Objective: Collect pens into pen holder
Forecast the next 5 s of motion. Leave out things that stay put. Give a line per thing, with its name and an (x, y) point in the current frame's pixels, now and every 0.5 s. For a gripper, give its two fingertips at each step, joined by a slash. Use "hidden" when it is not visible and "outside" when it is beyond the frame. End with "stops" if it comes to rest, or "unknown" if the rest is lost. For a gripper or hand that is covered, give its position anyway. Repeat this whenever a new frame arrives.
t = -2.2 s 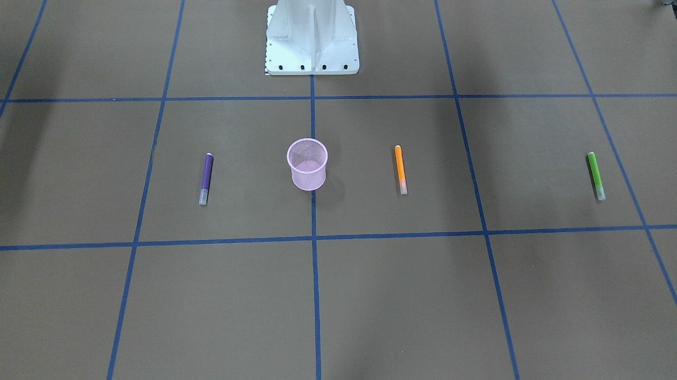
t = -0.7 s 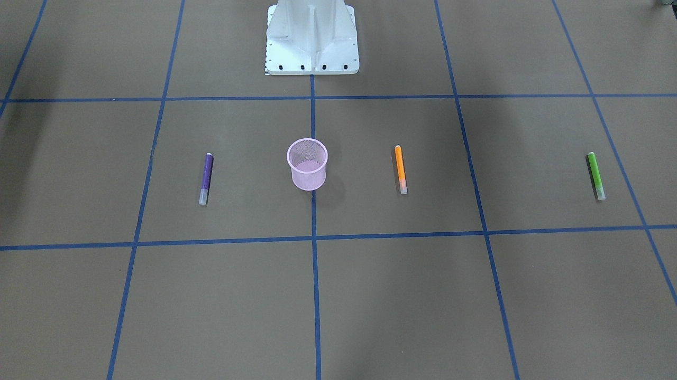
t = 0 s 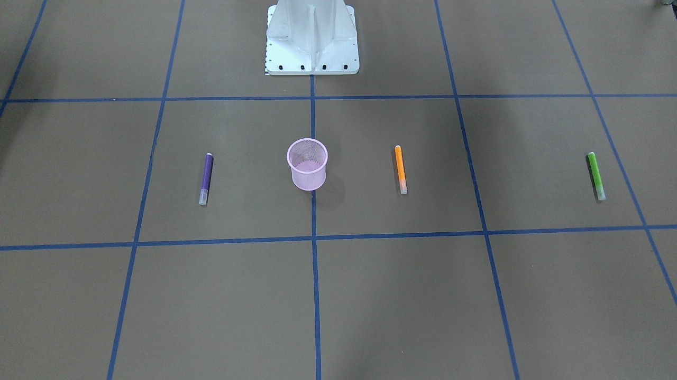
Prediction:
yellow pen: hidden hidden hidden hidden hidden hidden hidden hidden (36, 198) (176, 175) (290, 155)
robot's left gripper: outside outside outside outside outside outside outside outside outside outside/(666, 126) outside/(666, 126)
robot's right gripper: outside outside outside outside outside outside outside outside (42, 208)/(33, 214) (207, 184)/(200, 189) (307, 161)/(300, 166)

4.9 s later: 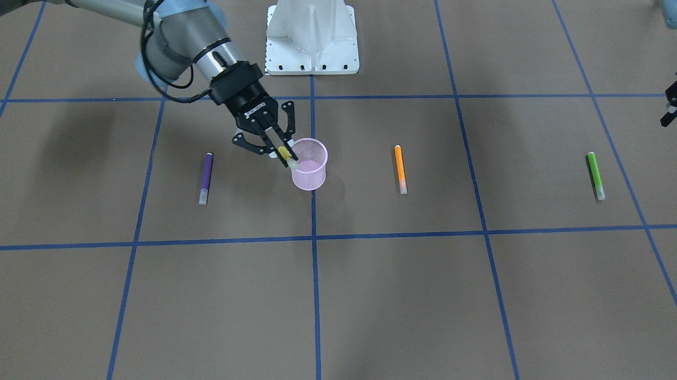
yellow pen: (287, 156) (304, 152) (306, 161) stops
robot's left gripper: outside/(666, 126) outside/(666, 126) outside/(666, 126) outside/(666, 127) outside/(662, 137) (672, 171)/(633, 160) (639, 183)/(605, 174) (625, 185)/(599, 179) (618, 186)/(596, 181) (611, 188)/(593, 184) (606, 188)/(596, 186)
robot's right gripper: (295, 165)/(288, 170) (318, 160)/(311, 164) (323, 161)/(310, 167) (332, 146)/(293, 165) (286, 165)/(242, 182) (185, 182)/(133, 197) (59, 186)/outside (26, 185)/outside (19, 184)/outside stops

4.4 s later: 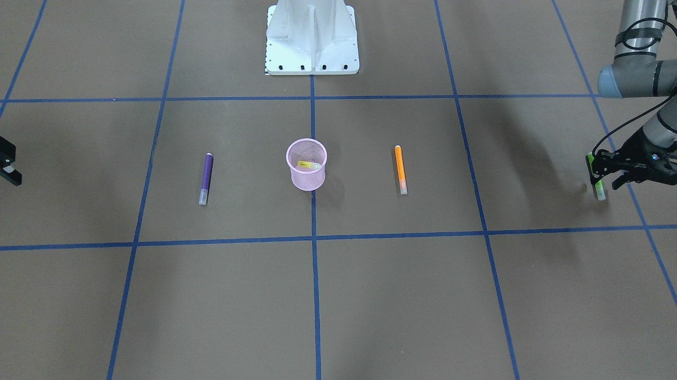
green pen: (596, 176) (596, 176) (596, 176) (597, 176) (594, 177) (591, 177) (576, 177) (532, 176) (453, 164) (345, 139) (311, 134)
robot's left gripper: (613, 188)/(593, 183) (608, 188)/(594, 185) (606, 188)/(595, 186) (606, 188)/(595, 185) (606, 188)/(595, 186) (601, 187)/(594, 186) (584, 187)/(578, 184) (541, 194)/(534, 189) (447, 180)/(441, 173) (333, 144)/(328, 138) (299, 143)/(294, 136)

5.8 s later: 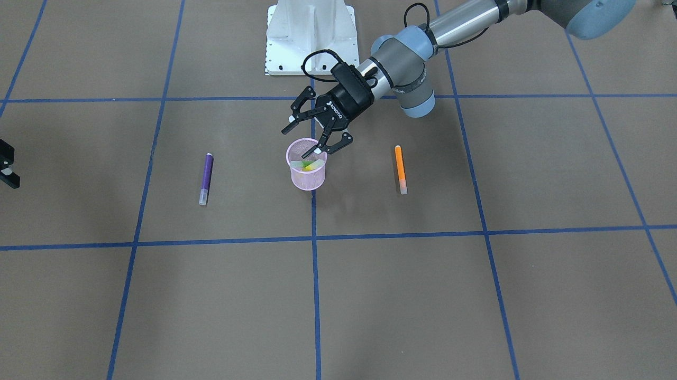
purple pen: (206, 178) (206, 178) (206, 178) (206, 178) (206, 178) (206, 178) (206, 178) (210, 177) (218, 175) (226, 173) (262, 158)
robot's left gripper: (300, 156)/(284, 136) (310, 158)/(282, 126) (368, 172)/(334, 144) (495, 172)/(452, 149) (598, 171)/(549, 148) (609, 165)/(560, 141) (610, 163)/(560, 139) (609, 163)/(560, 139) (609, 163)/(560, 139) (607, 164)/(559, 141) (607, 168)/(558, 145)
robot's right gripper: (17, 186)/outside (18, 186)/outside (27, 184)/outside (91, 187)/(35, 197) (176, 187)/(132, 187) (206, 185)/(168, 185) (212, 188)/(182, 188) (206, 187)/(194, 187) (208, 190)/(201, 190) (224, 184)/(216, 185) (270, 162)/(262, 163)

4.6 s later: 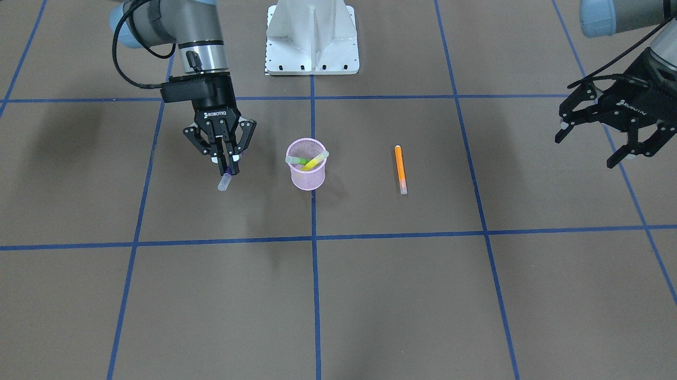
purple pen: (228, 172) (273, 154) (287, 155) (297, 159) (306, 161) stops
robot's left gripper: (607, 165)/(559, 142) (607, 168)/(559, 146) (607, 171)/(559, 148) (607, 171)/(559, 148) (601, 170)/(554, 148) (545, 168)/(503, 149) (469, 172)/(430, 164) (428, 174)/(392, 170) (422, 177)/(390, 174) (412, 182)/(393, 181) (411, 183)/(395, 182)
robot's right gripper: (236, 177)/(228, 178) (280, 160)/(272, 161) (305, 169)/(297, 170) (311, 168)/(289, 170) (324, 154)/(282, 158) (289, 176)/(244, 177) (214, 194)/(163, 196) (155, 197)/(100, 203) (149, 197)/(94, 204) stops

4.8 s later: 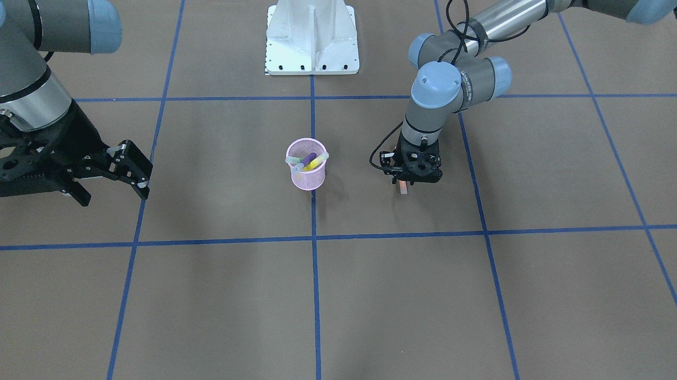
orange pen: (401, 170) (398, 169) (396, 167) (393, 166) (356, 155) (328, 148) (317, 147) (306, 146) (303, 151) (305, 156) (307, 161)
robot's left gripper: (411, 183)/(394, 182) (410, 183)/(395, 182) (406, 182)/(399, 182) (392, 175)/(385, 173) (351, 169)/(344, 164) (303, 145)/(297, 139) (296, 145)/(290, 140) (297, 154)/(291, 148) (300, 159)/(294, 153) (313, 167)/(289, 146) (325, 174)/(292, 146)
robot's right gripper: (148, 198)/(92, 204) (147, 198)/(92, 205) (148, 198)/(92, 204) (147, 197)/(92, 204) (146, 198)/(91, 204) (146, 198)/(91, 205) (146, 199)/(90, 205) (145, 199)/(90, 205) (145, 199)/(90, 205) (146, 199)/(90, 205) (128, 202)/(71, 209)

